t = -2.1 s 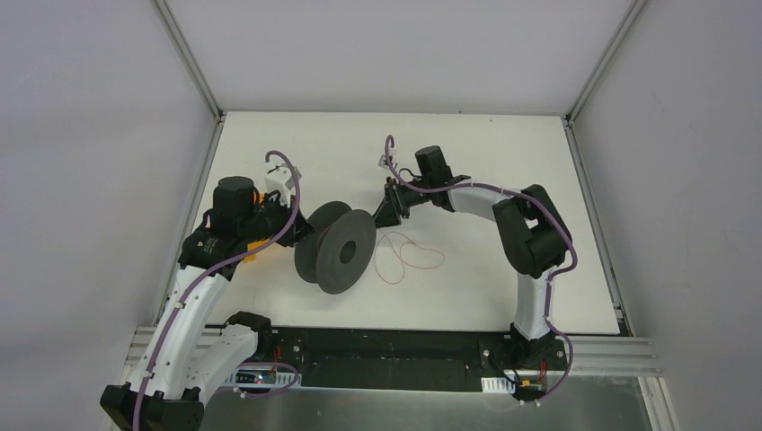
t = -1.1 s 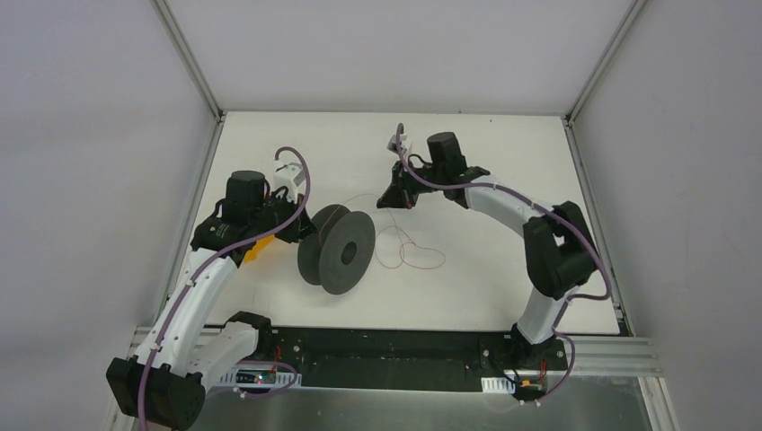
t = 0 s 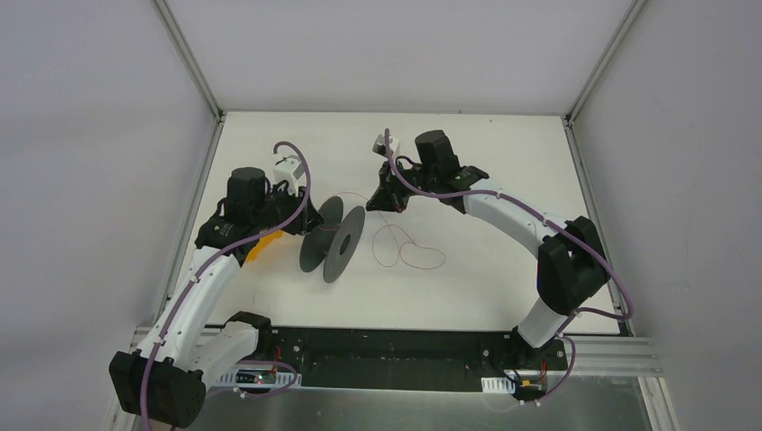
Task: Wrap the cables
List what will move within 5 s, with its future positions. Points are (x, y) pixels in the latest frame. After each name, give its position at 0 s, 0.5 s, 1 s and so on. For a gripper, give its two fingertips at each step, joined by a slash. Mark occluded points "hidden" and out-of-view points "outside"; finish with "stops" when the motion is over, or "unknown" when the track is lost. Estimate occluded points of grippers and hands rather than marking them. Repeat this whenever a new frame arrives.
dark grey spool: (332, 239) (332, 237) (332, 241) (330, 242) (329, 239) (322, 229) (320, 221) (319, 215) (319, 216) (319, 214) (314, 207)
thin red wire: (396, 242) (396, 243) (396, 244) (394, 245) (392, 246) (388, 245) (386, 244) (384, 246) (384, 246) (383, 246) (376, 253)
robot's left gripper: (318, 215)/(324, 217) (319, 215)/(324, 217) (319, 220)/(320, 221) (319, 229)/(319, 229) (312, 218)/(313, 218) (303, 211)/(303, 211) (299, 204)/(299, 204) (296, 200)/(296, 200) (296, 203)/(297, 203) (296, 203)/(296, 203) (287, 194)/(287, 193)
robot's right gripper: (367, 207)/(367, 207) (367, 212)/(367, 212) (369, 215)/(369, 215) (373, 221)/(373, 221) (372, 234)/(377, 225) (378, 224)/(382, 220) (371, 228)/(377, 225) (363, 244)/(369, 243) (370, 239)/(378, 236) (366, 249)/(374, 246) (359, 262)/(359, 262)

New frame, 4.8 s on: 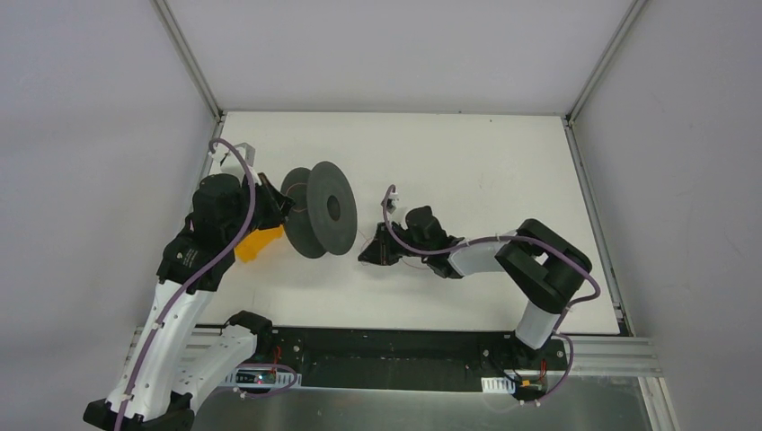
dark grey spool: (318, 210) (305, 202) (306, 214) (307, 226) (308, 235) (307, 234) (307, 232) (306, 231) (305, 230) (302, 229) (300, 225)
thin red wire: (380, 246) (367, 265) (361, 272) (356, 278) (355, 288) (356, 287) (357, 285) (358, 284) (355, 280) (358, 273) (374, 257)
robot's left gripper: (293, 199)/(293, 199) (280, 192)/(281, 191) (285, 199)/(286, 199) (290, 205)/(290, 205) (291, 213)/(291, 213) (290, 214)/(291, 214) (288, 209)/(288, 209) (288, 209)/(288, 209) (287, 208)/(288, 208) (284, 206)/(285, 206) (278, 196)/(279, 196)
robot's right gripper: (358, 257)/(360, 256) (344, 271)/(344, 271) (342, 264)/(342, 264) (345, 263)/(345, 263) (344, 247)/(345, 246) (368, 249)/(380, 240) (372, 266)/(387, 256) (370, 266)/(381, 255) (384, 252)/(384, 252) (390, 235)/(390, 235) (446, 179)/(446, 179)

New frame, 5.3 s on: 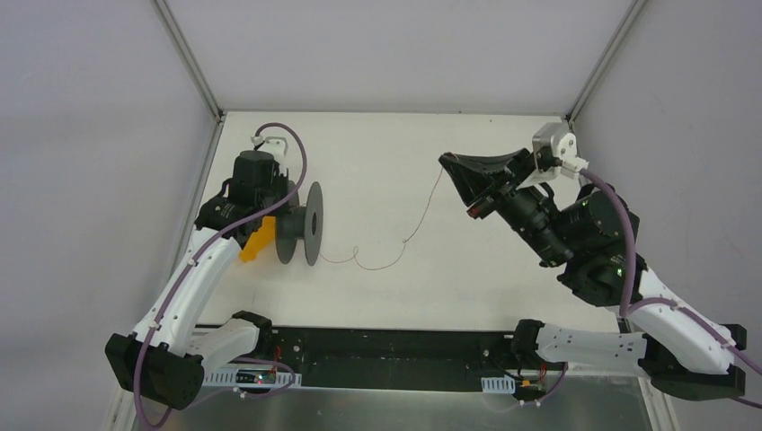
dark grey spool: (299, 223) (292, 208) (303, 205) (317, 222) (330, 239) (326, 243) (320, 240) (322, 244) (316, 242) (316, 199) (301, 158)
thin red wire: (385, 246) (383, 238) (385, 230) (388, 185) (392, 140) (398, 121) (403, 117) (403, 130) (401, 161) (411, 185) (394, 194)
robot's left gripper: (285, 198)/(286, 198) (273, 187)/(274, 187) (278, 176)/(278, 176) (309, 194)/(310, 194) (326, 215)/(327, 215) (317, 212)/(318, 212) (308, 209)/(309, 209) (323, 225)/(323, 225) (305, 219)/(306, 220) (291, 180)/(291, 180) (268, 149)/(268, 149)
robot's right gripper: (441, 155)/(441, 155) (446, 146)/(446, 146) (434, 194)/(434, 194) (376, 118)/(376, 118) (432, 8)/(432, 8) (450, 1)/(450, 1) outside outside (475, 59)/(475, 59) (484, 141)/(484, 141) (465, 189)/(465, 189)

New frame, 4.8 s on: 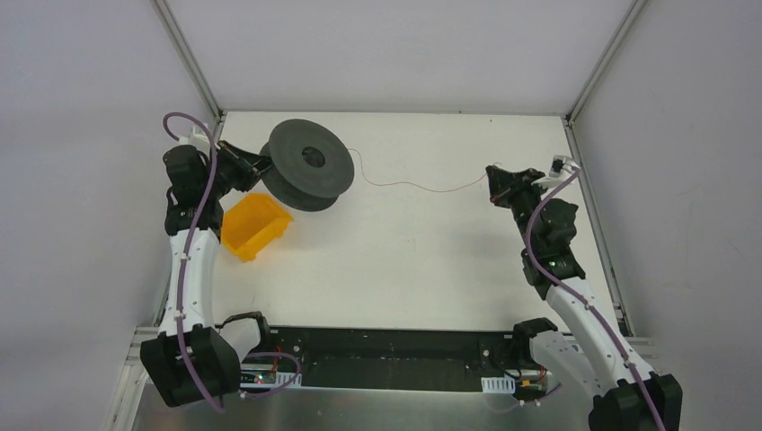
dark grey spool: (306, 164) (295, 151) (317, 179) (334, 213) (340, 236) (335, 209) (328, 173) (321, 168) (338, 199) (332, 216) (333, 226)
thin red wire: (410, 183) (377, 206) (345, 217) (338, 171) (374, 148) (386, 166) (391, 191) (356, 200) (332, 213) stops
robot's left gripper: (275, 156)/(275, 156) (263, 149)/(264, 148) (288, 161)/(289, 161) (322, 190)/(322, 190) (330, 211)/(331, 211) (307, 189)/(307, 189) (296, 163)/(296, 163) (289, 162)/(289, 162) (314, 182)/(314, 182) (317, 198)/(317, 198) (326, 204)/(326, 204)
robot's right gripper: (488, 166)/(488, 166) (433, 211)/(433, 211) (358, 223)/(358, 223) (347, 119)/(347, 119) (403, 68)/(403, 68) (449, 143)/(449, 143) (430, 201)/(430, 201) (379, 245)/(379, 245) (328, 230)/(328, 230) (340, 195)/(340, 195) (358, 189)/(358, 189)

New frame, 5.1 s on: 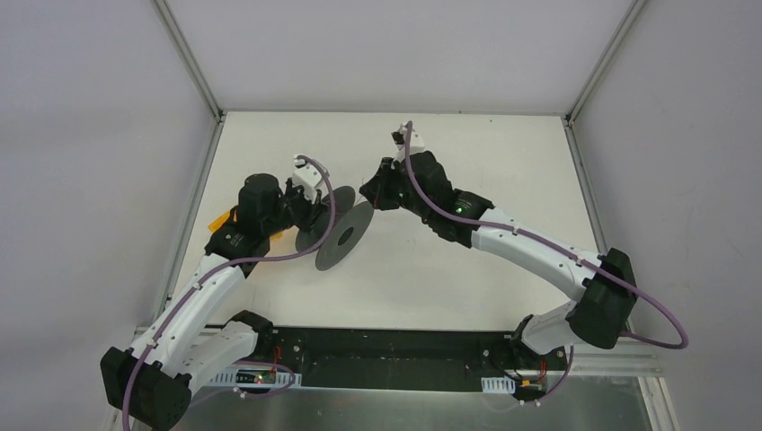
dark grey spool: (335, 227) (342, 223) (352, 218) stops
thin red wire: (338, 218) (345, 217) (354, 215) stops
robot's left gripper: (328, 204)/(328, 204) (336, 197)/(336, 198) (359, 201)/(359, 202) stops
robot's right gripper: (362, 189)/(362, 189) (369, 202)/(369, 202) (376, 205)/(376, 205) (382, 215)/(382, 215) (376, 218)/(376, 218) (371, 219)/(371, 219) (371, 217)/(371, 217) (376, 208)/(376, 208) (379, 205)/(379, 205) (382, 206)/(383, 208) (400, 201)/(402, 203)

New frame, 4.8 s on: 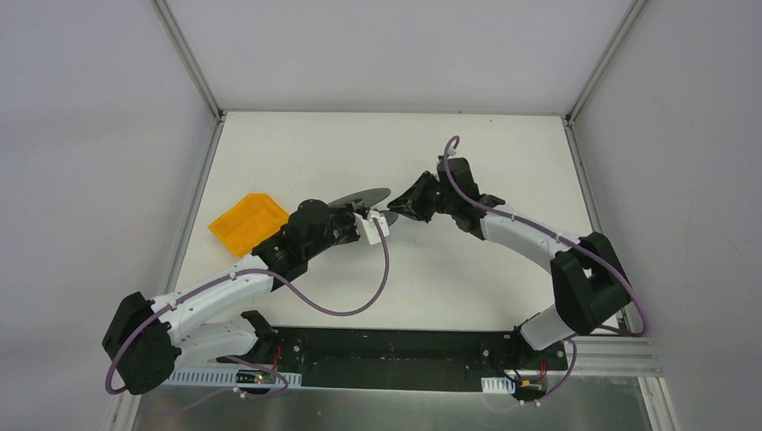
dark grey spool: (358, 215) (355, 215) (360, 210) (366, 212) (376, 219) (384, 226) (384, 228) stops
thin red wire: (358, 214) (355, 214) (360, 210) (366, 212) (375, 219) (381, 226) stops
robot's left gripper: (364, 203)/(364, 204) (360, 201)/(361, 202) (361, 193)/(361, 193) (377, 202)/(377, 202) (393, 217)/(394, 219) (406, 225)/(407, 227) (406, 231)/(409, 239) (407, 235)/(412, 245) (406, 238)/(413, 251) (407, 229)/(419, 246) (315, 171)/(334, 172)
robot's right gripper: (389, 205)/(391, 206) (408, 196)/(411, 198) (415, 208)/(422, 211) (418, 205)/(428, 212) (427, 202)/(436, 212) (455, 197)/(464, 208) (454, 200)/(463, 211) (453, 205)/(463, 215) (453, 206)/(462, 216) (451, 207)/(461, 218) (432, 222)/(443, 230)

